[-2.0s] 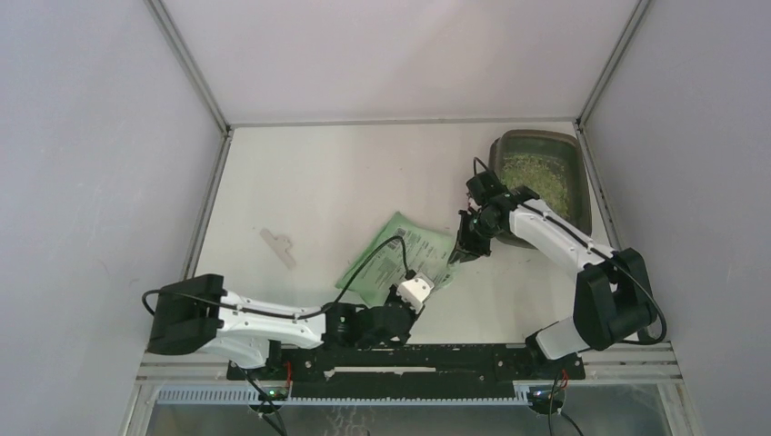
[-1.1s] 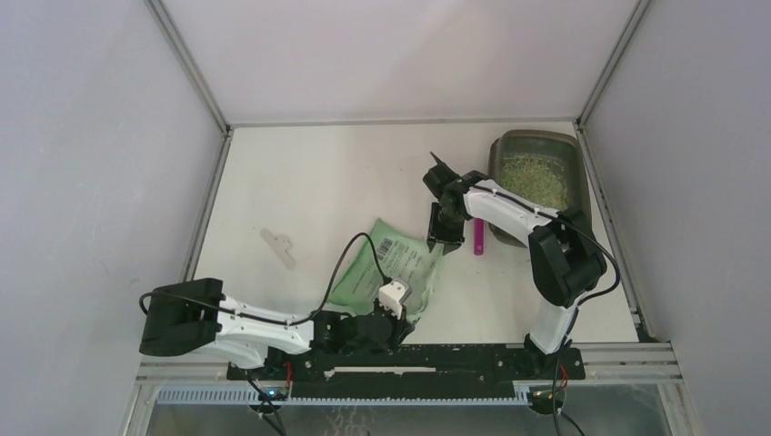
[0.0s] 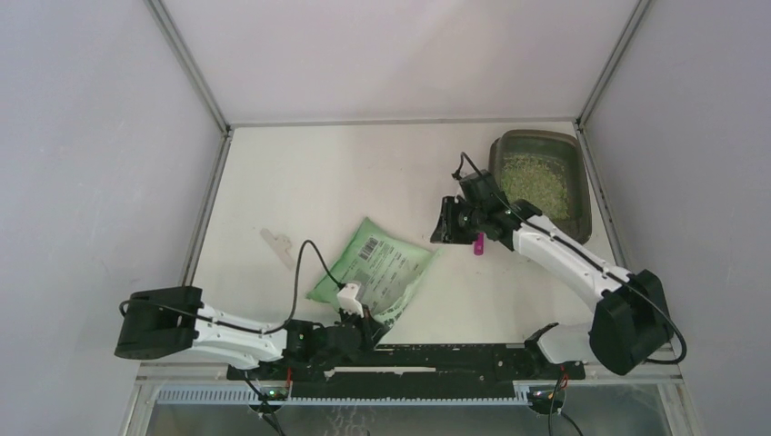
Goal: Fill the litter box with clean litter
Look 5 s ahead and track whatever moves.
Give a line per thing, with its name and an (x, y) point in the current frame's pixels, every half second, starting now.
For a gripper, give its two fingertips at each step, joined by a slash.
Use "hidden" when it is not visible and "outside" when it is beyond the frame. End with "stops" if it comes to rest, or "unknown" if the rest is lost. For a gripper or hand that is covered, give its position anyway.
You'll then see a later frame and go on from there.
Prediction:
green litter bag: (373, 271) (373, 272) (370, 273) (368, 273) (366, 273) (364, 273) (363, 273) (363, 273) (375, 267) (393, 259) (414, 251)
robot's left gripper: (388, 326)/(388, 326) (385, 324)/(385, 324) (381, 321)/(381, 321) (375, 322)/(375, 322) (368, 318)/(371, 317) (353, 314)/(353, 314) (328, 316)/(330, 316) (316, 303)/(319, 301) (323, 291)/(326, 289) (349, 262)/(350, 262) (357, 240)/(359, 239)
robot's right gripper: (433, 240)/(441, 241) (435, 272)/(441, 270) (416, 254)/(419, 254) (403, 270)/(405, 269) (395, 271)/(407, 268) (394, 270)/(406, 266) (393, 270)/(405, 266) (395, 271)/(408, 268) (402, 272)/(415, 270) (424, 267)/(437, 266) (429, 272)/(443, 271)

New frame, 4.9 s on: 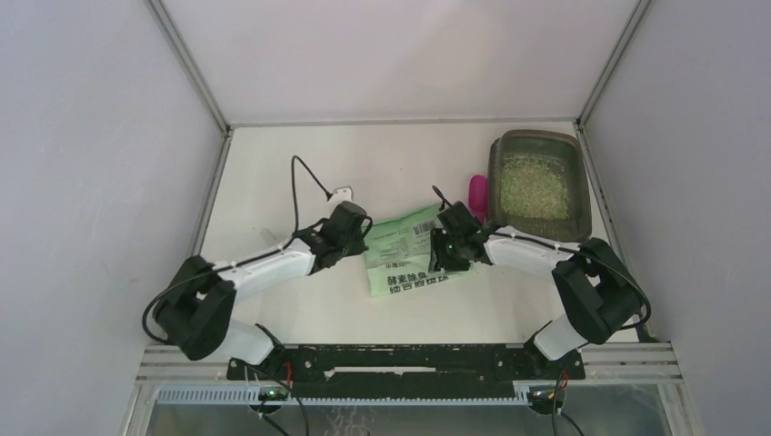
long pale bag clip: (278, 248) hidden (278, 248) (278, 248) (278, 248) (277, 250) (277, 249) (278, 248) (278, 248) (276, 248) (296, 237)
robot's left gripper: (359, 241)/(360, 241) (326, 239)/(336, 236) (277, 240)/(294, 228) (277, 250)/(294, 239) (277, 244)/(291, 236) (280, 243)/(283, 241) (281, 242)/(281, 242) (277, 244)/(288, 238) (272, 253)/(290, 245) (278, 248)/(279, 247) (293, 236)/(293, 236)
robot's right gripper: (430, 270)/(445, 270) (418, 276)/(433, 274) (418, 278)/(432, 275) (410, 279)/(424, 277) (408, 284)/(421, 282) stops

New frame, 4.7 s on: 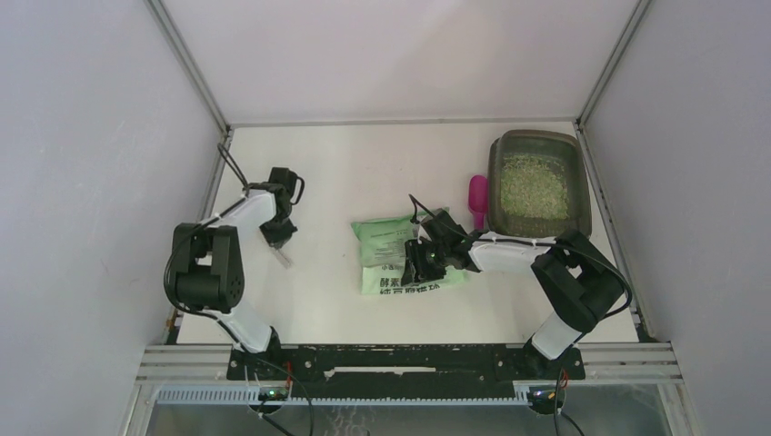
long pale bag clip: (275, 248) (316, 225) (353, 217) (374, 219) (386, 223) (393, 230) (395, 235) (394, 238) (394, 241) (392, 245) (389, 250)
robot's left gripper: (278, 246)/(278, 246) (313, 221)/(313, 221) (353, 223)/(353, 223) (364, 221)/(364, 221) (379, 232)/(379, 232) (387, 238)/(387, 238) (387, 246)/(388, 243) (377, 249)/(380, 246) stops
robot's right gripper: (403, 283)/(415, 282) (406, 280)/(419, 279) (405, 268)/(418, 269) (399, 243)/(408, 245) (395, 224)/(400, 226) (396, 221)/(399, 223) (397, 223)/(397, 223) (397, 225)/(397, 225) (394, 231)/(394, 231) (391, 236)/(391, 236) (387, 240)/(387, 240)

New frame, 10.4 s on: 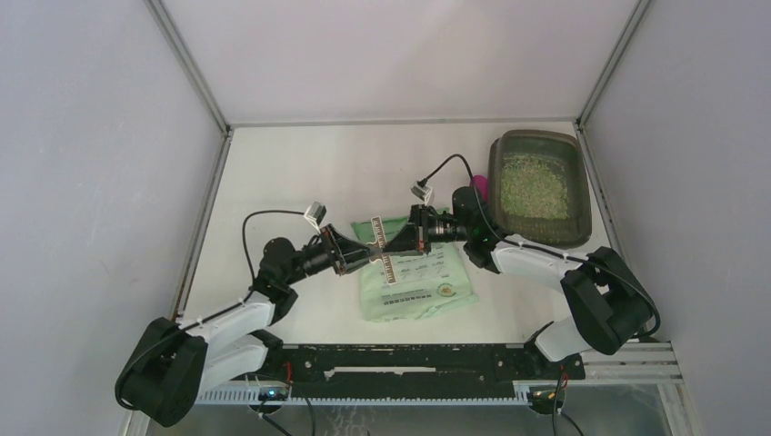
long pale bag clip: (382, 251) (382, 251) (382, 252) (381, 251) (381, 251) (376, 260) (372, 269) (372, 270) (371, 272) (371, 276) (375, 279)
robot's left gripper: (380, 252)/(380, 250) (379, 253)/(379, 250) (378, 254)/(378, 251) (377, 253)/(377, 250) (376, 254)/(376, 251) (369, 267)/(370, 265) (367, 271)/(369, 269) (367, 271)/(369, 269) (365, 276)/(367, 274) (370, 280)/(375, 280) (364, 277)/(371, 280)
robot's right gripper: (381, 251)/(381, 251) (382, 250)/(382, 250) (382, 251)/(382, 251) (388, 244)/(393, 249) (408, 257)/(417, 260) (440, 337)/(445, 336) (438, 336)/(446, 335) (440, 311)/(450, 311) (437, 285)/(447, 286) (432, 270)/(443, 271) (424, 267)/(436, 269)

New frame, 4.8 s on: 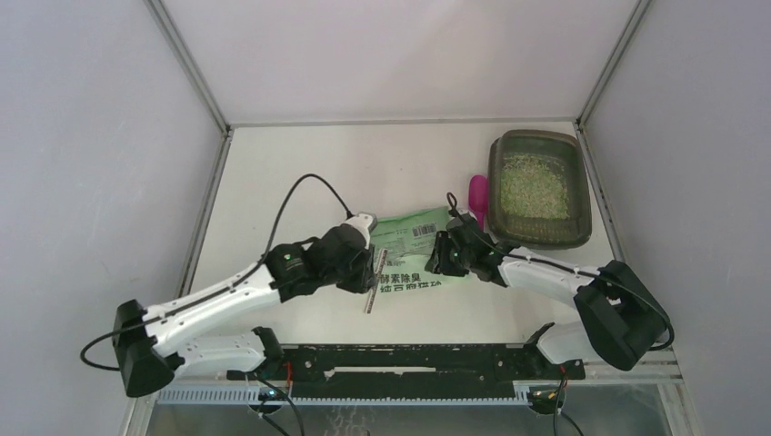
long pale bag clip: (375, 282) (377, 272) (394, 271) (401, 270) (407, 274) hidden hidden hidden hidden hidden (398, 278)
robot's left gripper: (367, 279)/(374, 281) (372, 270)/(379, 273) (391, 267)/(397, 270) (398, 264)/(405, 267) (402, 271)/(408, 275) (401, 272)/(407, 276) (401, 270)/(407, 274) (401, 271)/(406, 275) (400, 272)/(408, 278) (401, 273)/(406, 277) (393, 272)/(399, 275)
robot's right gripper: (428, 267)/(439, 268) (420, 269)/(431, 270) (418, 267)/(428, 269) (419, 258)/(429, 265) (418, 257)/(429, 267) (407, 264)/(419, 273) (411, 267)/(412, 267) (411, 269)/(411, 269) (410, 271)/(410, 271) (410, 272)/(410, 272) (412, 265)/(419, 269)

